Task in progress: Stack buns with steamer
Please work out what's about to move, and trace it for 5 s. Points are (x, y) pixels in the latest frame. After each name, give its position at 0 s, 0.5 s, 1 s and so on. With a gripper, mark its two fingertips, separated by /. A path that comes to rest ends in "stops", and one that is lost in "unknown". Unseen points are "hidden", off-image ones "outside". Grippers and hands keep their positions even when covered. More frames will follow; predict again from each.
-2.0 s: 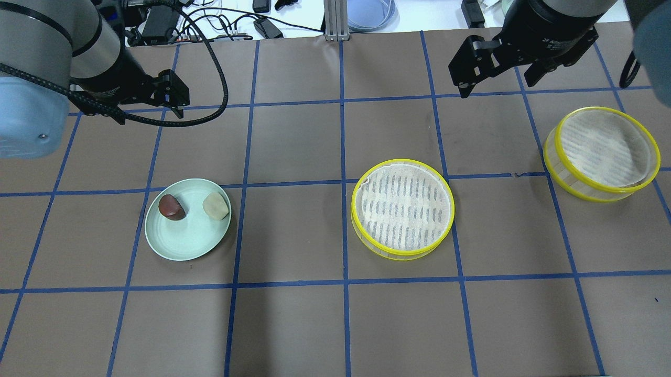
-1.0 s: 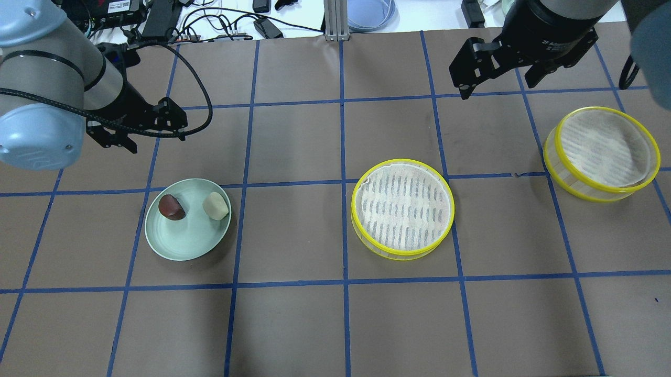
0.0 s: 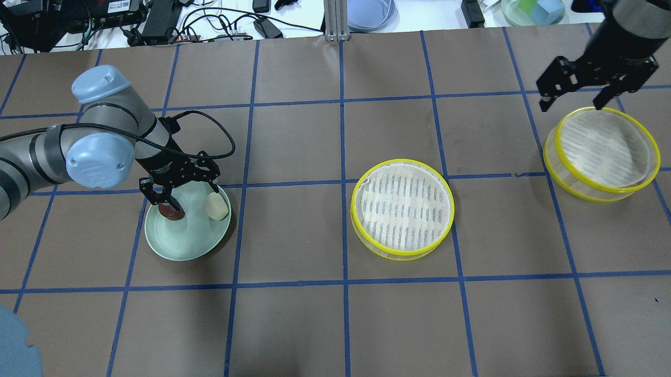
white bun: (215, 206) (215, 208) (217, 209) (261, 199) (305, 189) (350, 187) hidden hidden hidden (402, 210) hidden
yellow-rimmed steamer tray: (602, 153) (602, 153) (602, 153) (602, 153) (602, 154) (600, 150) (576, 135) (544, 128) (510, 131) (486, 144) (459, 162)
robot's left gripper: (181, 207)/(216, 191) (194, 210)/(225, 194) (207, 211)/(219, 204) (206, 193)/(209, 192) (267, 167)/(270, 165) (344, 180)/(346, 179) (383, 199)/(385, 198) (386, 204)/(397, 198) (371, 205)/(407, 186) (321, 196)/(359, 182) (228, 171)/(269, 165)
robot's right gripper: (543, 108)/(593, 106) (619, 128)/(662, 124) (626, 145)/(660, 140) (638, 151)/(652, 148) (649, 155)/(653, 154) (645, 144)/(648, 143) (626, 125)/(630, 124) (596, 116)/(601, 115) (559, 120)/(564, 120) (537, 135)/(541, 134) (498, 163)/(502, 162)

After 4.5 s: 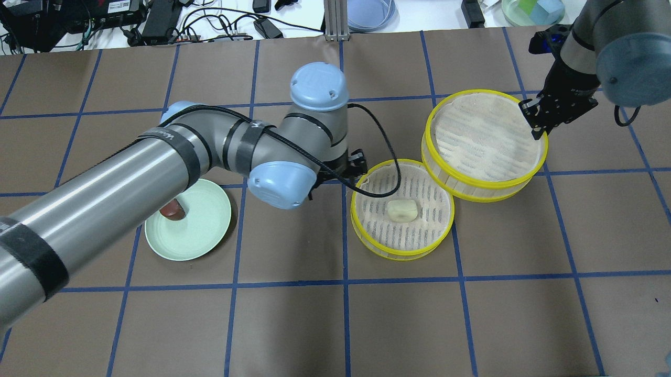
brown bun: (172, 207) (172, 207) (172, 207) (172, 207) (172, 207) (171, 206) (170, 204) (170, 196) (202, 170) (250, 159) (321, 154)
yellow-rimmed steamer tray: (484, 145) (458, 163) (431, 182) (408, 197) stops
robot's left gripper: (316, 195)/(354, 182) (223, 170)/(264, 163) (149, 177)/(191, 171) (140, 196)/(178, 186) (144, 207)/(180, 197) (151, 216)/(184, 206) (160, 218)/(180, 212) (167, 203)/(170, 202) (198, 173)/(202, 171) (244, 164)/(248, 162) (326, 155)/(329, 153)
robot's right gripper: (535, 136)/(540, 135) (496, 164)/(500, 164) (471, 181)/(475, 180) (456, 188)/(460, 187) (454, 187)/(458, 186) (455, 186)/(459, 185) (458, 189)/(462, 188) (455, 191)/(459, 191) (456, 191)/(462, 190) (446, 159)/(481, 155) (461, 84)/(516, 78)

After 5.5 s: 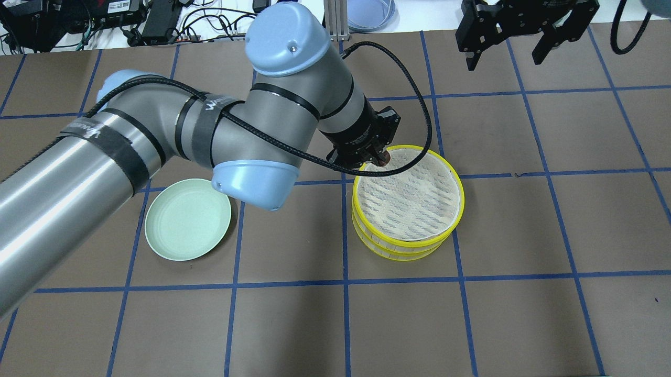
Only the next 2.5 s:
brown bun: (381, 156) (388, 182) (379, 212) stops
robot's left gripper: (378, 161)/(381, 159) (388, 188)/(406, 172) (368, 188)/(405, 159) (288, 148)/(332, 129) (156, 117)/(213, 108) (69, 95)/(135, 82)
robot's right gripper: (472, 66)/(532, 61) (472, 79)/(532, 74) stops

